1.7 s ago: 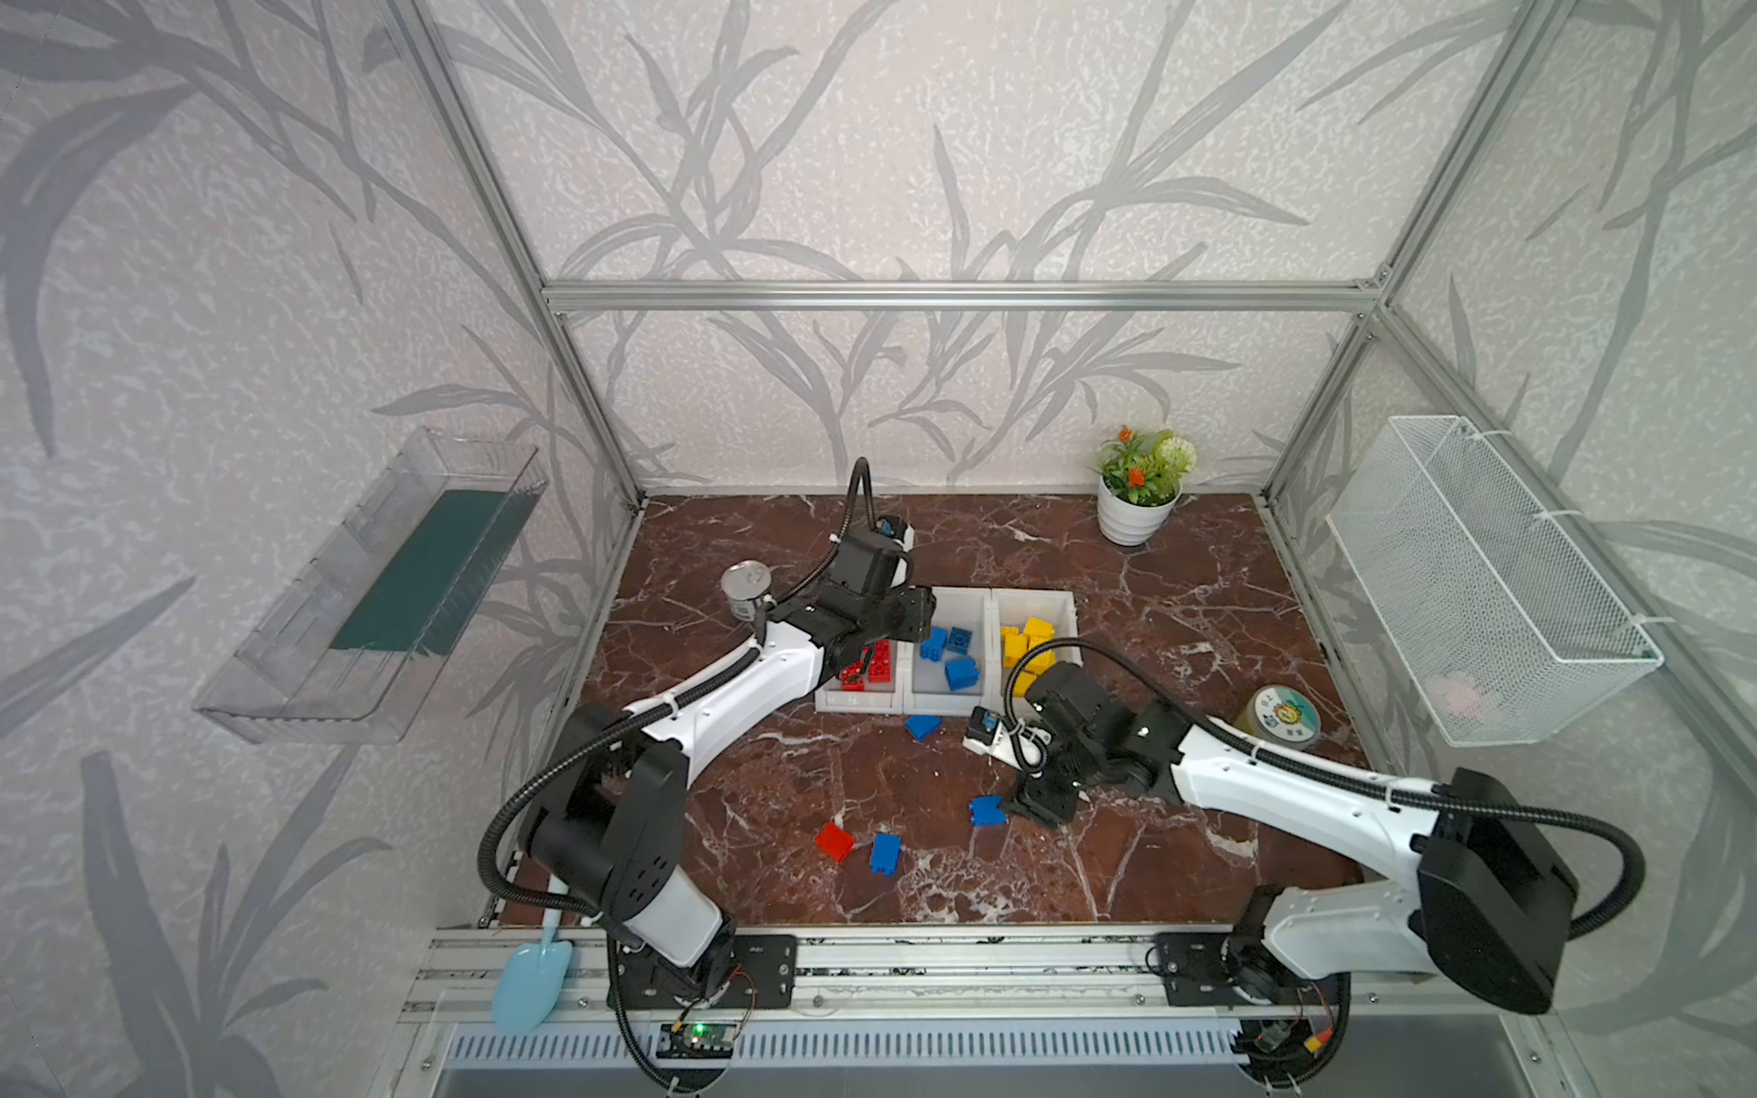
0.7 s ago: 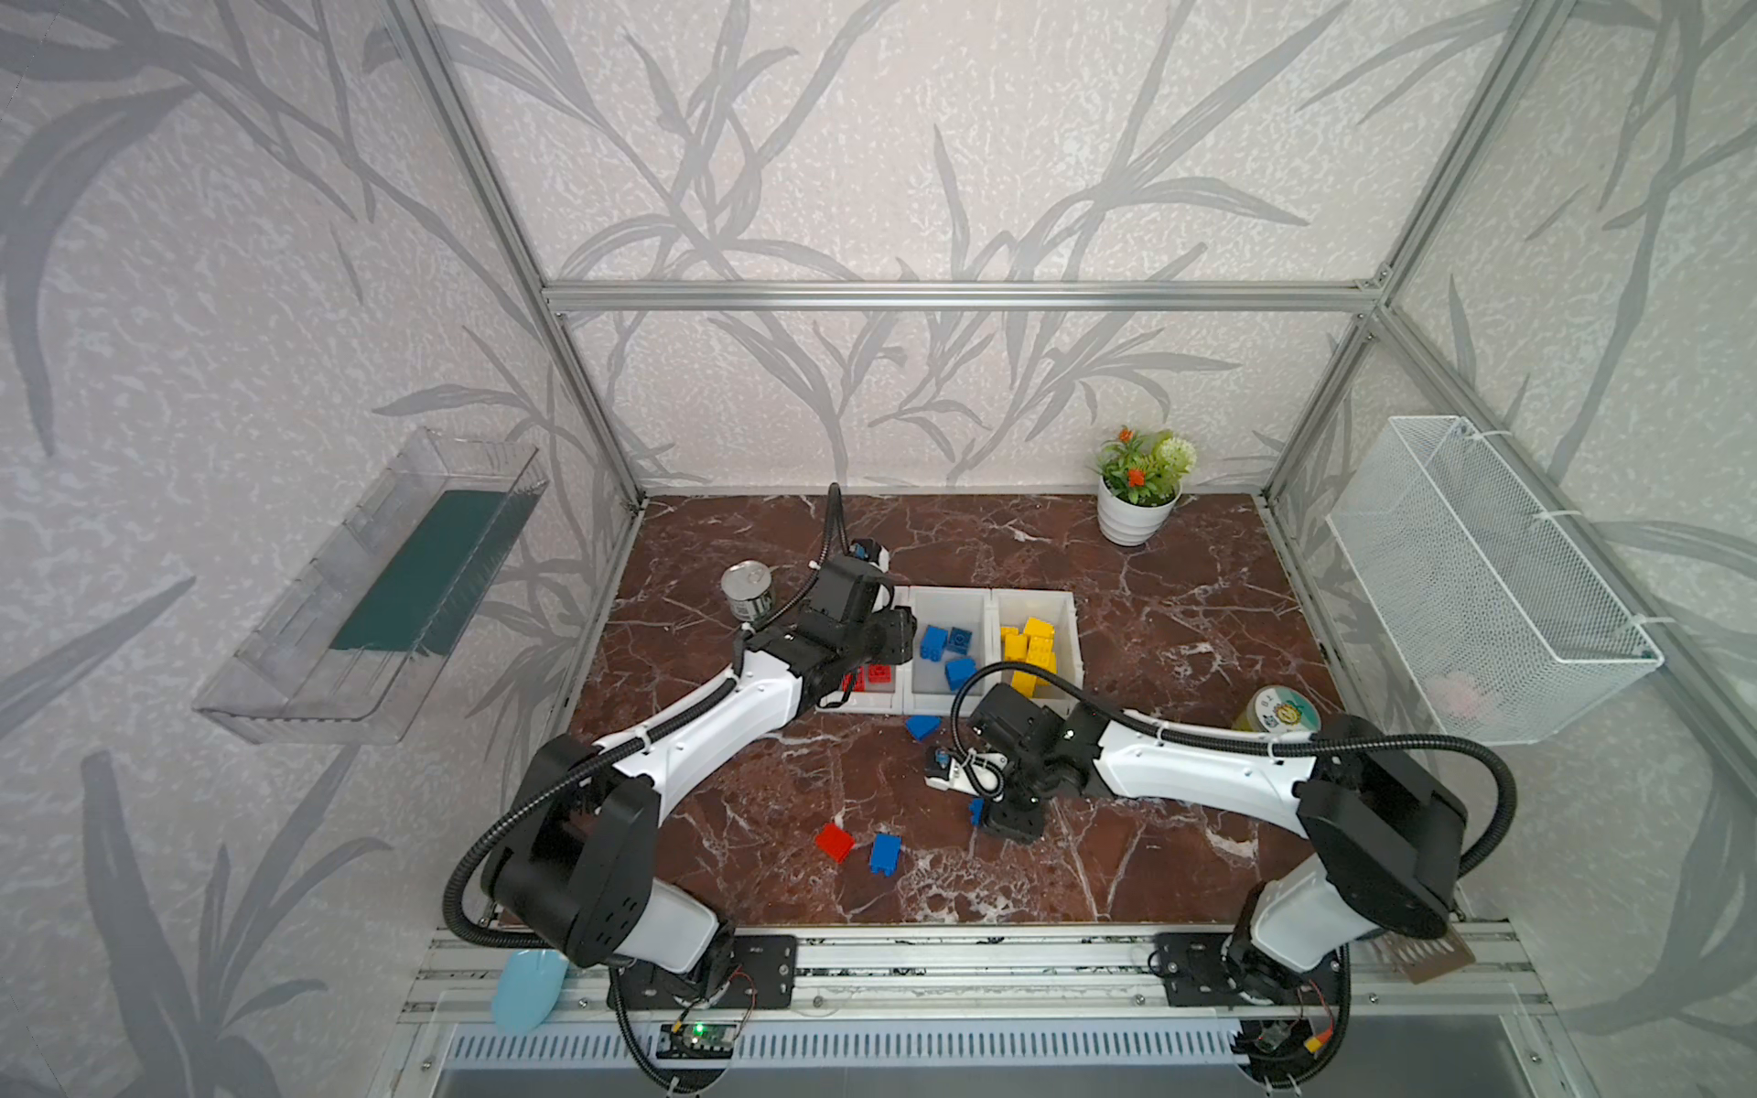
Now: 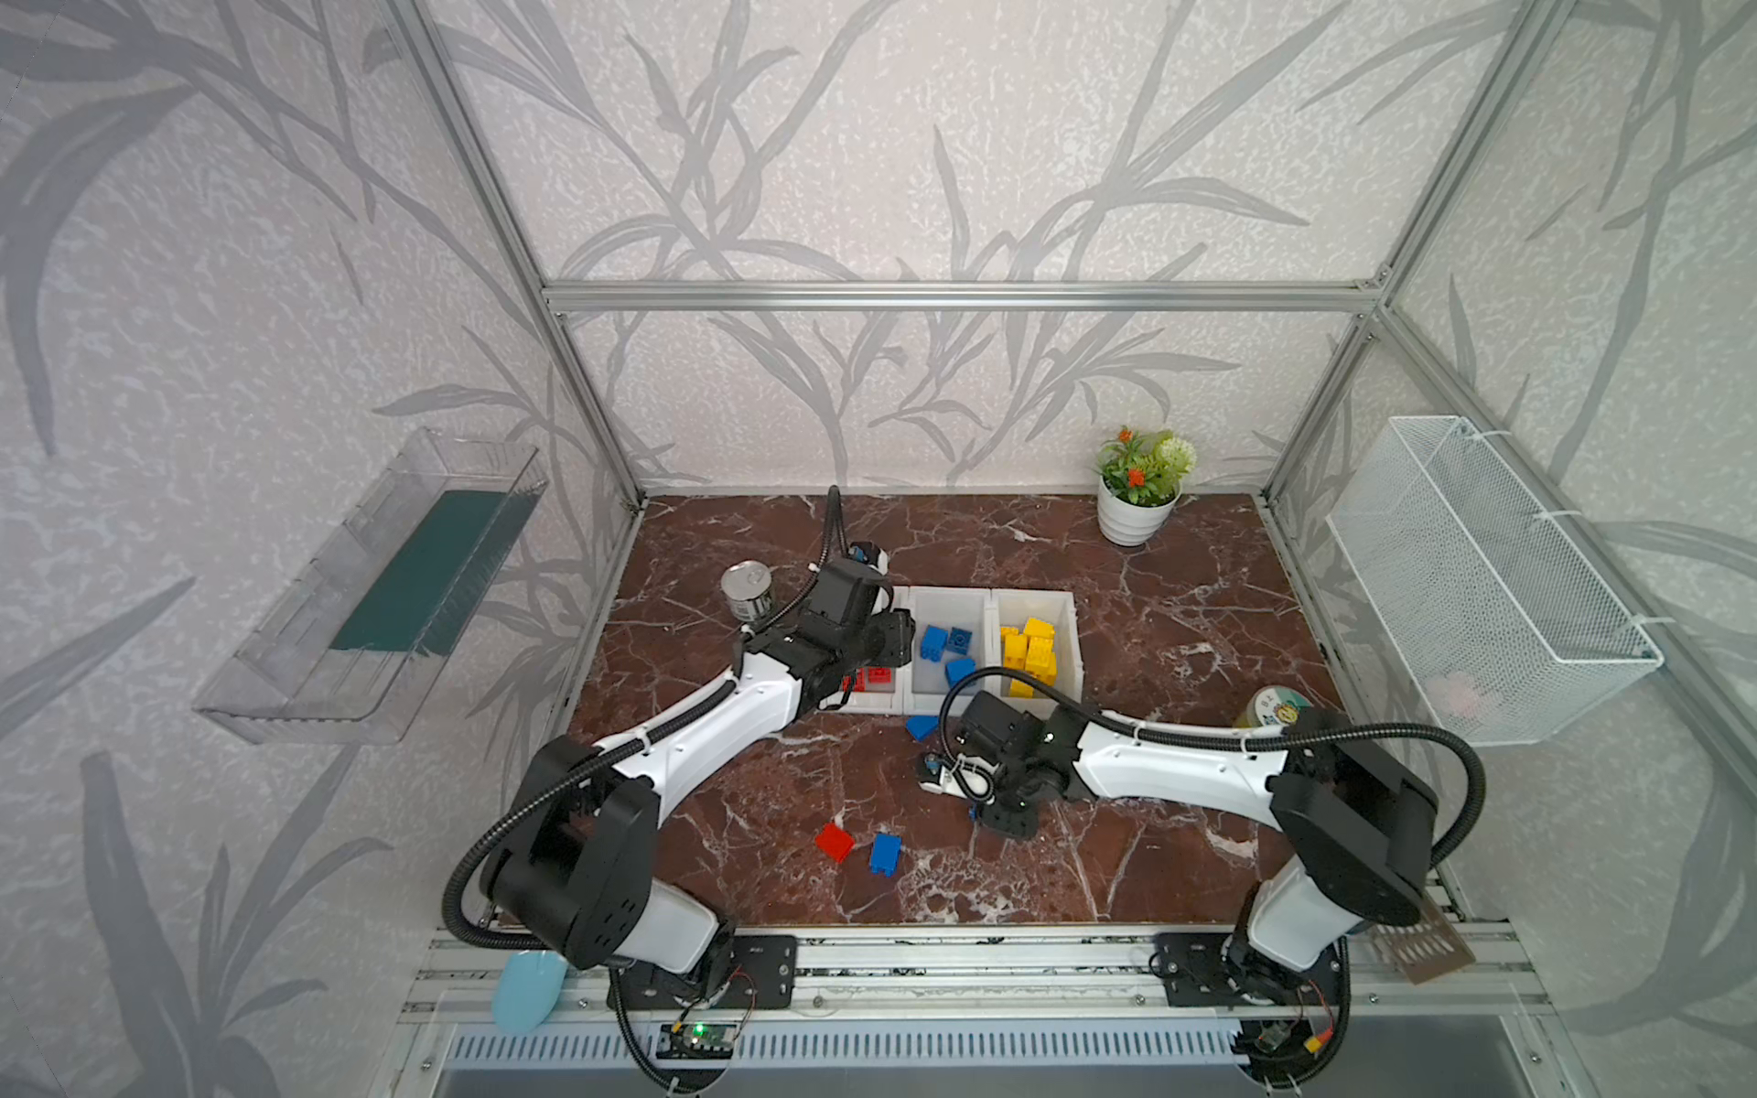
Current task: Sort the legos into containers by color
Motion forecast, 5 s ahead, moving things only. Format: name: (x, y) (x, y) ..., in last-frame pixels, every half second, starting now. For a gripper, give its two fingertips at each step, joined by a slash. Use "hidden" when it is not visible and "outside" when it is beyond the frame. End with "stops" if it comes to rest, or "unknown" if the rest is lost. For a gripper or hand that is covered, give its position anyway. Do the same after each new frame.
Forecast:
blue lego brick: (988, 810) (955, 743) (938, 684) stops
red lego brick: (835, 843) (835, 843) (835, 843) (835, 843) (835, 843) (835, 843) (835, 843) (835, 845) (837, 841) (855, 704) (856, 666)
robot's left gripper: (877, 625)/(914, 626) (864, 623)/(901, 624) (839, 639)/(878, 639) (827, 653)/(868, 652) (808, 697)/(849, 693) (791, 799)/(834, 776) (811, 847)/(850, 814) (818, 862)/(850, 833) (829, 854)/(847, 837) (853, 690)/(870, 677) (857, 658)/(880, 646)
robot's right gripper: (986, 823)/(989, 799) (958, 775)/(961, 752) (938, 662)/(944, 642) (929, 667)/(940, 630) (952, 655)/(972, 621) (965, 690)/(985, 657) (967, 696)/(986, 663) (970, 696)/(990, 663) (970, 695)/(990, 663) (976, 698)/(995, 667) (989, 705)/(1010, 676)

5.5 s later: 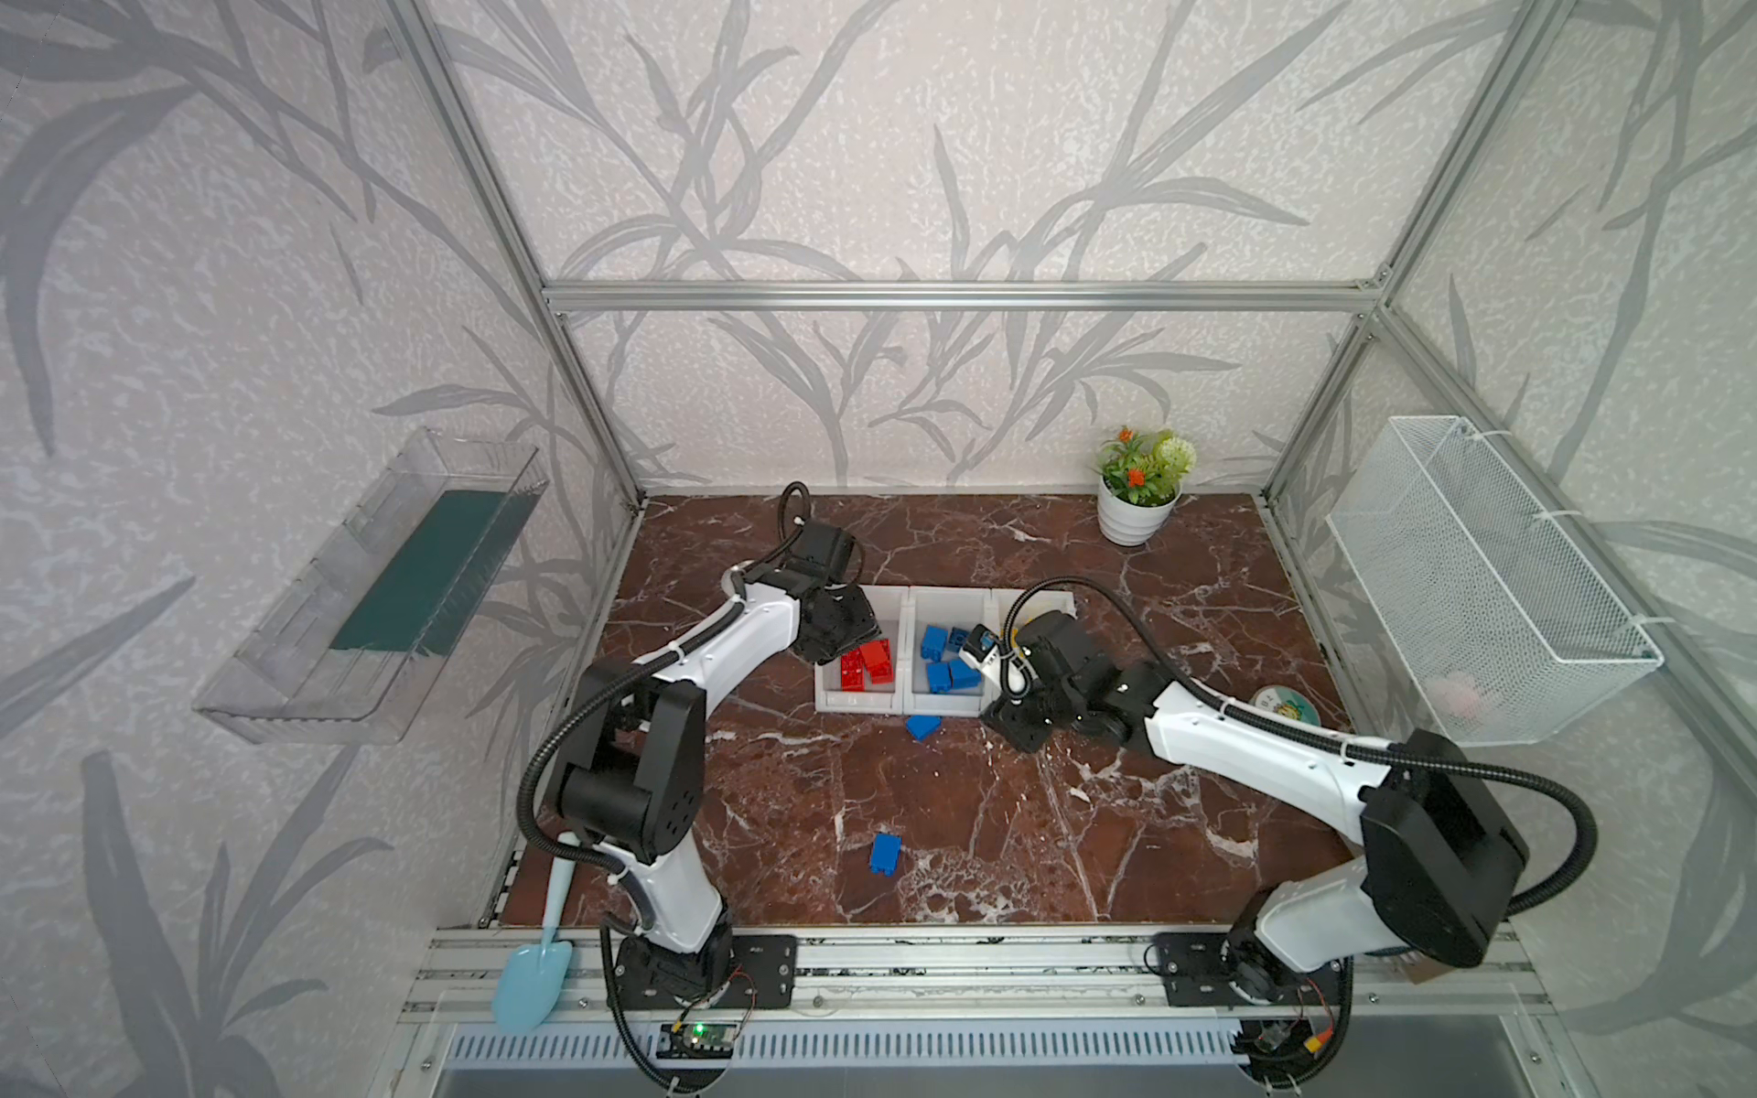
blue lego brick: (884, 854) (884, 854) (884, 854) (884, 857) (884, 859) (893, 820) (911, 748) (929, 675) hidden hidden hidden
robot's left gripper: (844, 645)/(872, 629) (808, 656)/(838, 639) (780, 656)/(811, 637) (774, 671)/(805, 652) (772, 677)/(803, 657) (771, 677)/(803, 657) (767, 674)/(799, 654) (771, 682)/(802, 662) (799, 679)/(832, 667) (879, 698)/(914, 710) (904, 718)/(936, 738)
robot's right gripper: (981, 721)/(1003, 692) (940, 758)/(957, 725) (897, 854)/(902, 809) (884, 887)/(886, 839) (884, 879)/(888, 830) (879, 868)/(883, 833) (902, 756)/(911, 725) (936, 666)/(952, 642) (940, 660)/(969, 624) (970, 649)/(1003, 619) (995, 654)/(1031, 627)

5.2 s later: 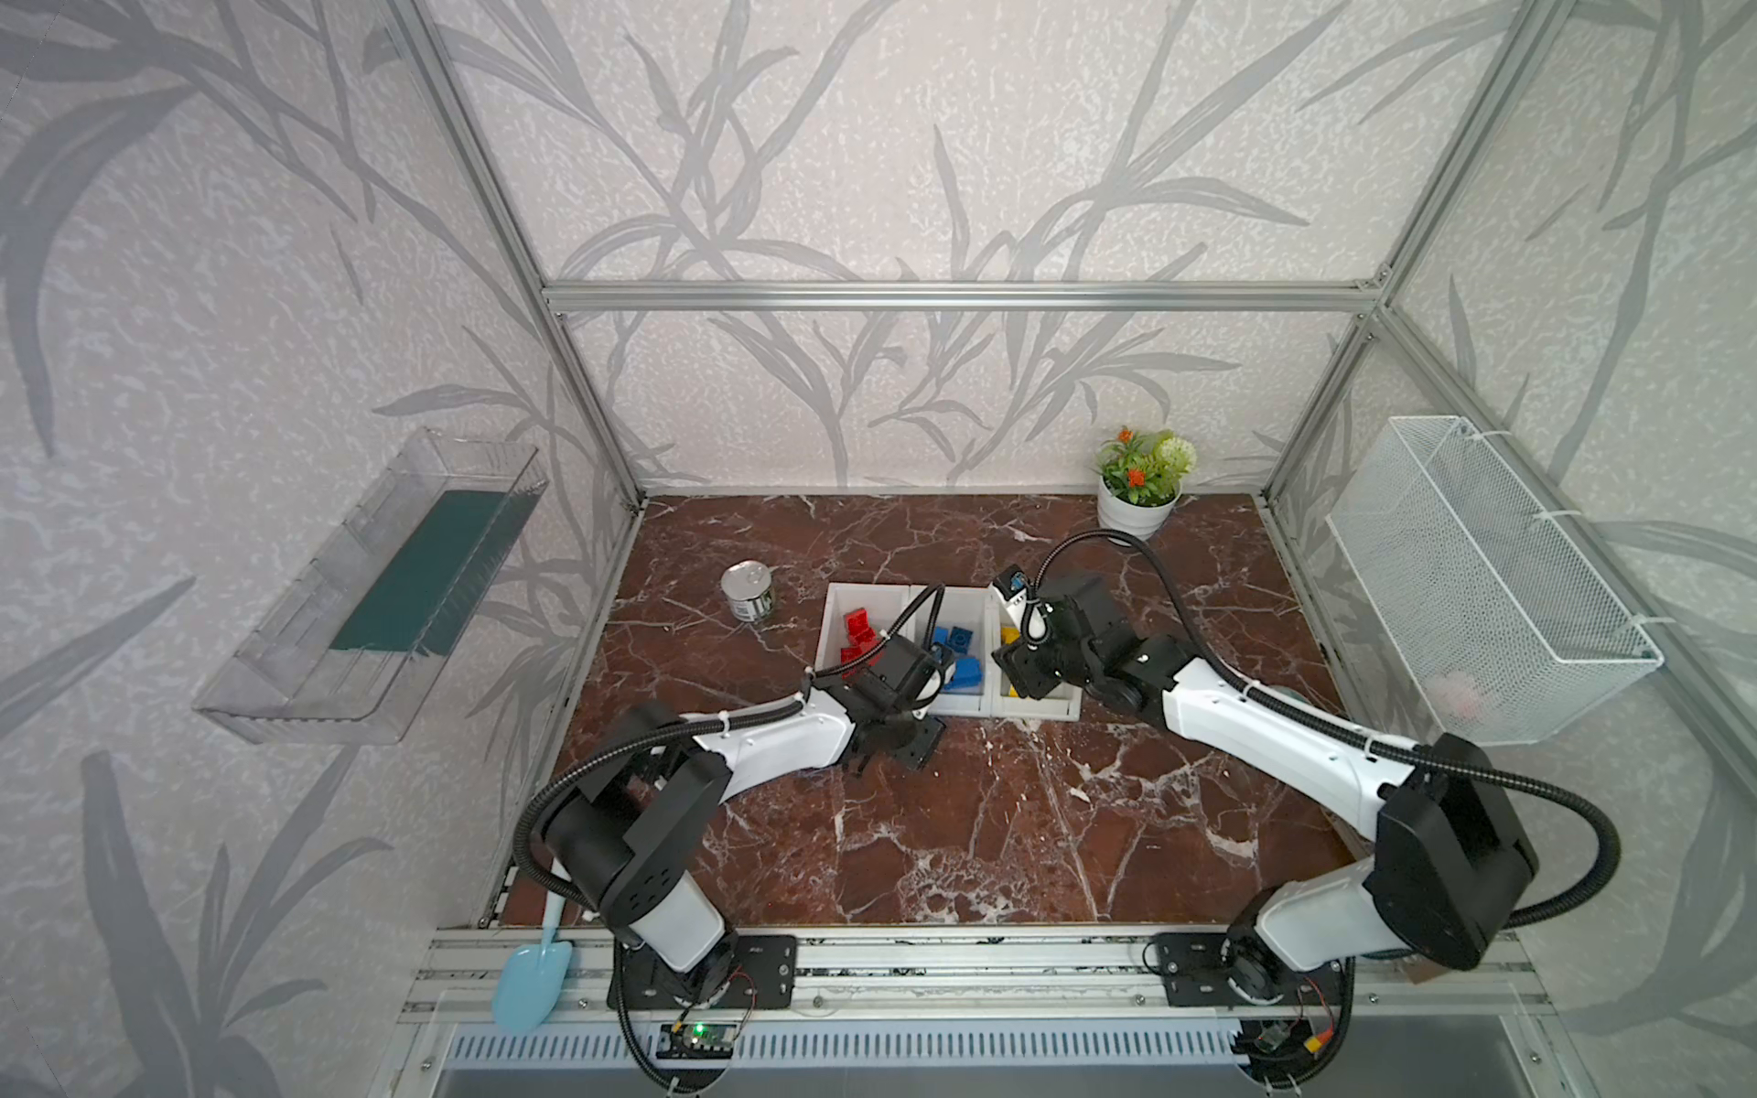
robot's left gripper: (906, 721)/(937, 742) (908, 715)/(939, 737) (920, 723)/(939, 738) (950, 691)/(966, 703) (960, 638)/(977, 649) (926, 606)/(984, 635) (884, 576)/(949, 598) (680, 622)/(753, 612) (674, 658)/(740, 642) (677, 644)/(744, 629) (679, 643)/(745, 628)
robot's right gripper: (996, 655)/(1033, 628) (997, 655)/(1033, 628) (999, 656)/(1034, 631) (1010, 652)/(1044, 629) (1025, 645)/(1061, 622) (1041, 642)/(1086, 618) (1077, 633)/(1143, 612) (1168, 658)/(1238, 668) (1157, 648)/(1225, 653) (1139, 644)/(1205, 643) (1139, 643)/(1205, 642)

